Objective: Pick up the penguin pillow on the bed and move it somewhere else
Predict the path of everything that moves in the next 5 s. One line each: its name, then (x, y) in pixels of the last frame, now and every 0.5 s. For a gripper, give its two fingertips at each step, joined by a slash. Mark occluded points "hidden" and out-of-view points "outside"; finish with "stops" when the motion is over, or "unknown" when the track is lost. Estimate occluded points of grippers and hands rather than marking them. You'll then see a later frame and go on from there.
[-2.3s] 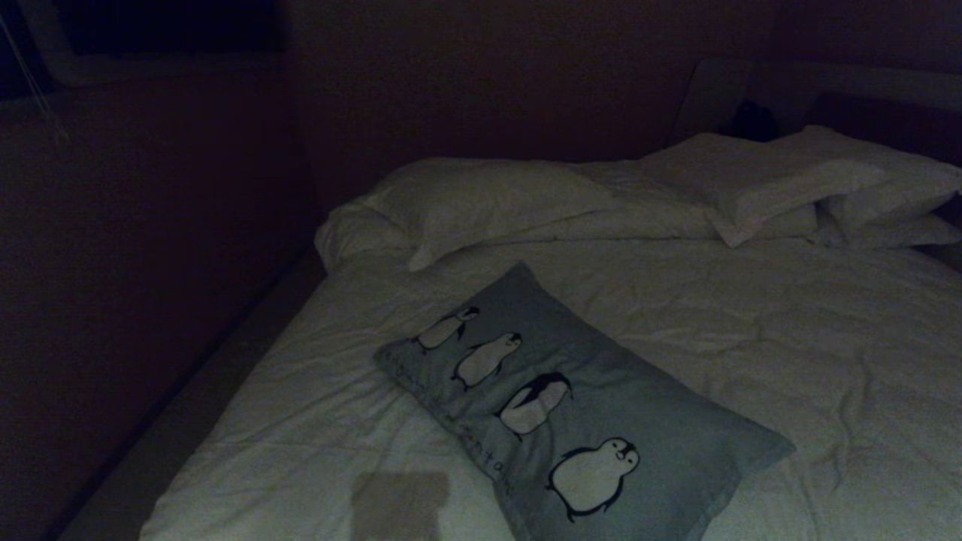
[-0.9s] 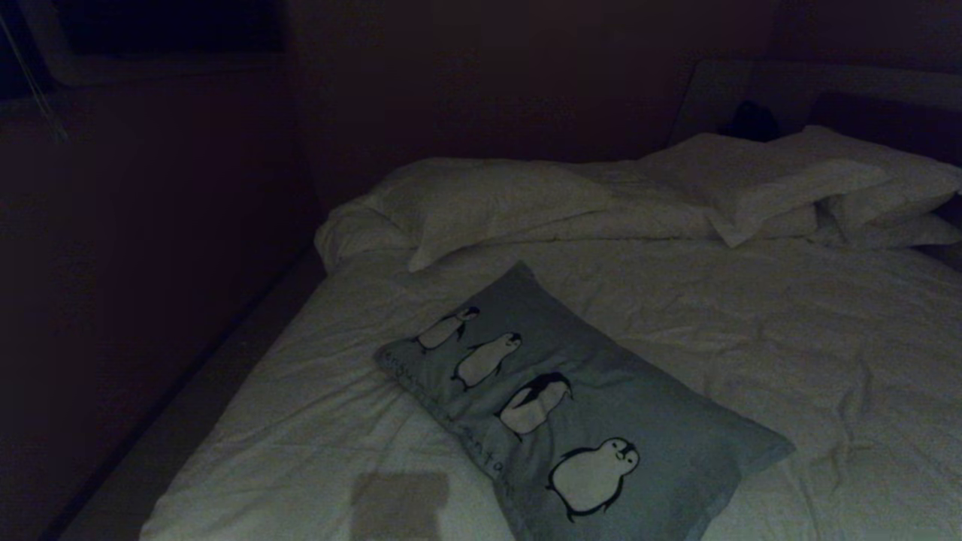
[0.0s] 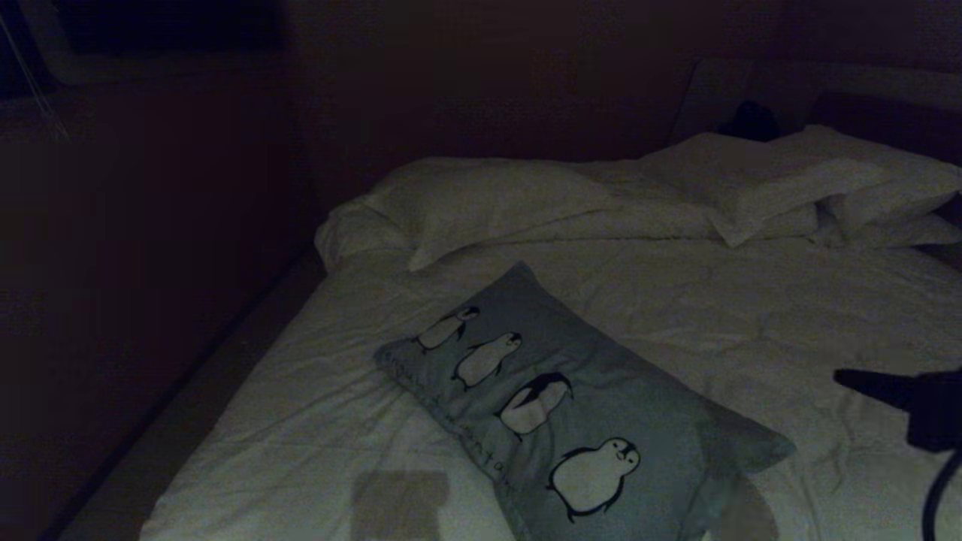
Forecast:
blue penguin pillow: (577, 418) (577, 418) (577, 418) (577, 418) (577, 418) (575, 421) (571, 424) (567, 424) (568, 415) (609, 390) (675, 357)
robot's right gripper: (813, 360)/(813, 360) (717, 300)/(717, 300) (667, 307)/(667, 307) (632, 320)/(637, 320) (603, 348)/(630, 346) (574, 383)/(606, 376) (558, 406)/(591, 397) (558, 407)/(582, 400) (569, 379)/(570, 379) (585, 335)/(585, 335) (647, 259)/(648, 259)

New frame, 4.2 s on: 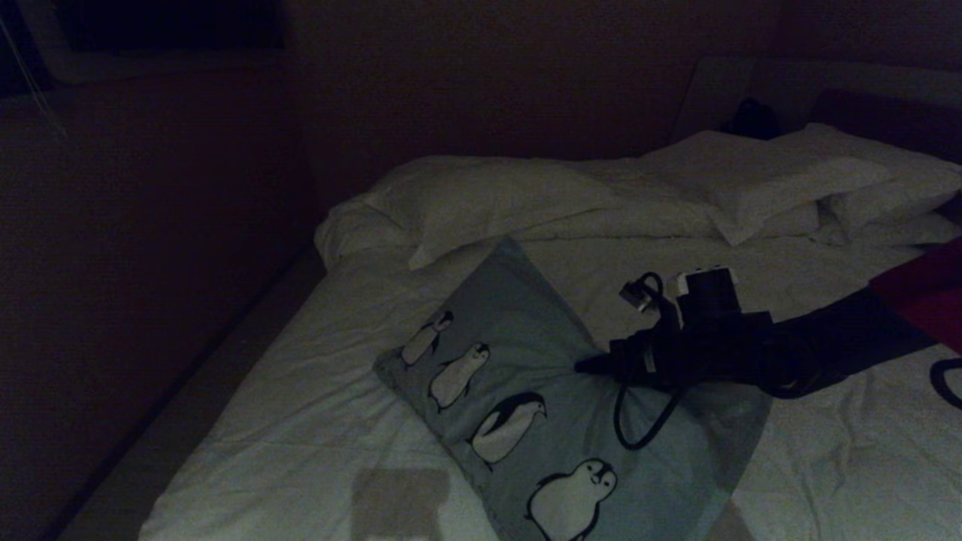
blue penguin pillow: (570, 410) (636, 377) (701, 344) (762, 316) (812, 280) (833, 266) (841, 268) (849, 270) (869, 270) (891, 270) (908, 276)
robot's right gripper: (571, 365)/(571, 365) (606, 305)/(606, 305) (681, 232)/(681, 232) (760, 185)/(760, 185) (850, 151)/(850, 152) (899, 134)/(899, 134) (902, 139)/(901, 140) (918, 141)/(918, 141) outside outside outside

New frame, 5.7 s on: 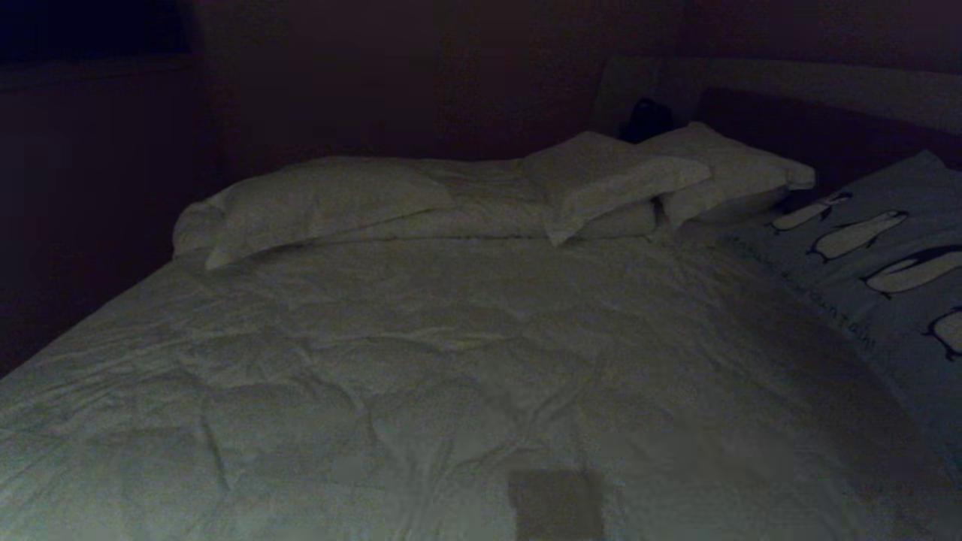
blue penguin pillow: (921, 287) (918, 295) (900, 312) (884, 314) (876, 290) (874, 280) (881, 316) (872, 333) (868, 326) (862, 322) (858, 329)
robot's right gripper: outside outside outside (952, 251)/(952, 251) (908, 218)/(908, 219) (952, 191)/(952, 192) (941, 252)/(941, 252) (922, 256)/(922, 256) (929, 233)/(929, 233) (916, 239)/(917, 239) (913, 240)/(913, 240)

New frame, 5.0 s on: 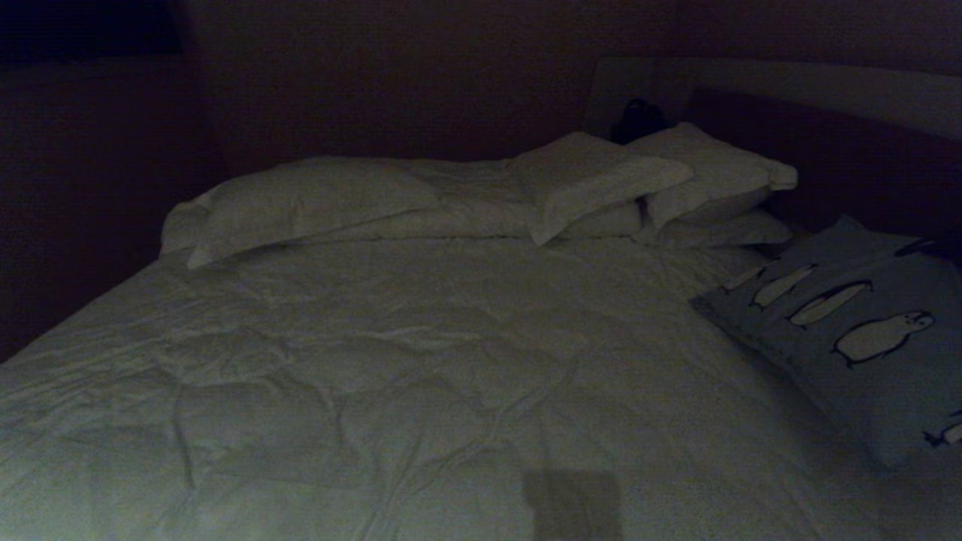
blue penguin pillow: (858, 329) (854, 339) (849, 349) (846, 358) (845, 362) (844, 366) (846, 370) (851, 373) stops
robot's right gripper: (913, 240)/(913, 240) (917, 211)/(917, 212) (898, 253)/(898, 254) (885, 321)/(885, 321) (896, 350)/(896, 350) (889, 333)/(889, 333) (878, 295)/(899, 308) (901, 257)/(945, 282) (931, 253)/outside (855, 228)/(855, 228) (858, 265)/(859, 265)

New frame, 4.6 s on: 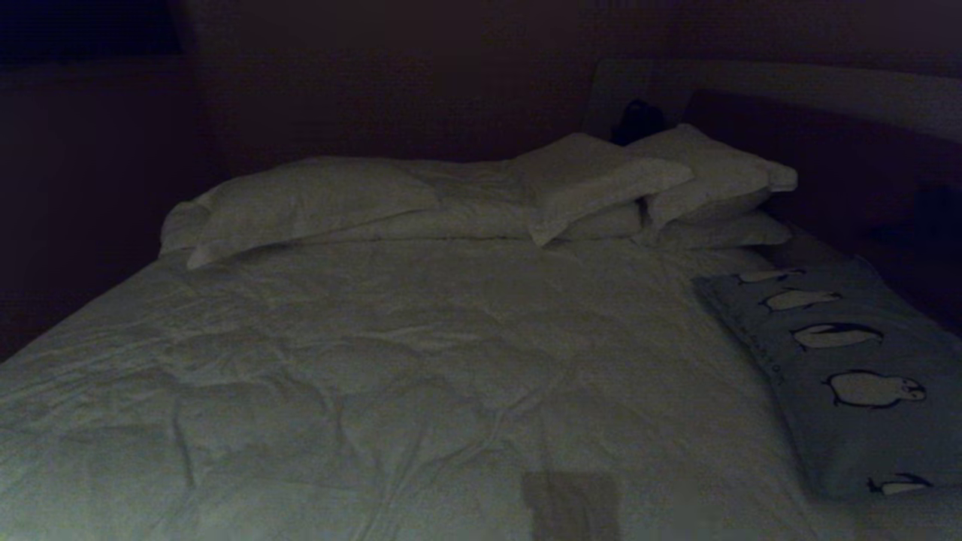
robot's right gripper: (842, 231)/(843, 231) (875, 283)/(876, 284) outside outside outside outside outside outside outside outside outside

